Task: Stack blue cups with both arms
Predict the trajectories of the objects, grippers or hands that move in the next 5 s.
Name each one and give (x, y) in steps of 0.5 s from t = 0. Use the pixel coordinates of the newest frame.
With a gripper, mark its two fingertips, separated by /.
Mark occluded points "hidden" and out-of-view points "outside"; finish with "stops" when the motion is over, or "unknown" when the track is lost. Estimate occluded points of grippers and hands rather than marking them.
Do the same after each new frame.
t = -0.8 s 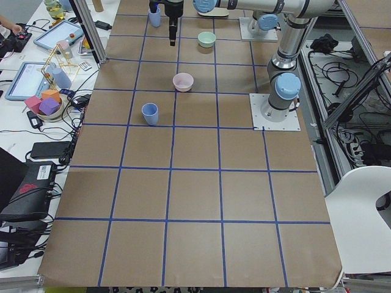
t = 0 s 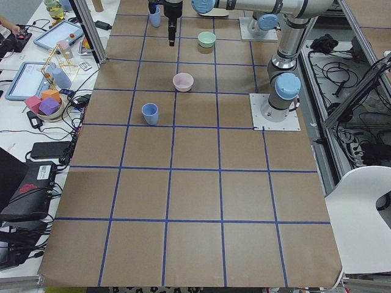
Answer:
blue cup: (150, 114) (150, 114) (150, 114) (150, 114) (150, 114) (150, 114) (150, 113) (149, 104) (147, 94) (145, 84) (157, 73)
left gripper: (153, 13)/(153, 11) (152, 13)/(152, 10) (152, 13)/(152, 10) (153, 12)/(153, 10) (153, 12)/(153, 10) (155, 11)/(155, 9) (156, 10)/(156, 8) (157, 11)/(157, 9) (157, 11)/(157, 9) (157, 12)/(157, 10) (159, 8)/(159, 6)
right gripper: (172, 46)/(172, 43) (171, 45)/(172, 42) (168, 48)/(169, 44) (165, 51)/(165, 47) (161, 55)/(161, 51) (153, 80)/(153, 76) (145, 104)/(146, 100) (145, 96)/(146, 92) (145, 87)/(145, 83) (145, 78)/(145, 75) (157, 67)/(157, 64)

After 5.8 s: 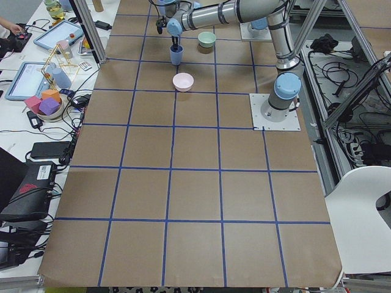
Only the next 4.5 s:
blue cup: (162, 8) hidden hidden hidden (175, 40) (175, 42) (175, 45) stops
left gripper: (162, 2)/(162, 1) (169, 10)/(169, 8) (173, 18)/(173, 16) (174, 25)/(174, 24) (175, 33)/(175, 31) (174, 34)/(174, 32) (172, 34)/(172, 31) (172, 32)/(172, 29) (178, 29)/(178, 27) (180, 29)/(180, 26)
right gripper: (175, 50)/(175, 48) (171, 44)/(171, 41) (172, 44)/(172, 40) (176, 47)/(176, 43) (180, 50)/(181, 46) stops

